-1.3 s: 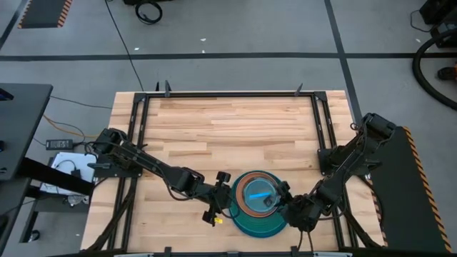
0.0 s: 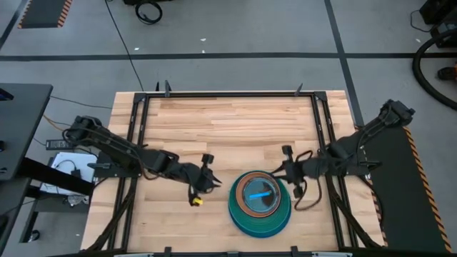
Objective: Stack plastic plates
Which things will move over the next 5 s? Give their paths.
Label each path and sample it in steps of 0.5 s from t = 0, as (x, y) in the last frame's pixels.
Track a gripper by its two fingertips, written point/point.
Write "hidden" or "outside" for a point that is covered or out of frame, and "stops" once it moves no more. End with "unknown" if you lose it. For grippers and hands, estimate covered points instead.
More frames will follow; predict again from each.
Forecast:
robot's left gripper: (222, 184)/(221, 187) (212, 174)/(212, 175) (197, 161)/(197, 162) (187, 150)/(187, 150) (180, 150)/(180, 150) (177, 153)/(177, 153) stops
robot's right gripper: (271, 178)/(270, 174) (270, 152)/(270, 149) (275, 129)/(276, 126) (289, 117)/(290, 115) (296, 117)/(297, 115) stops

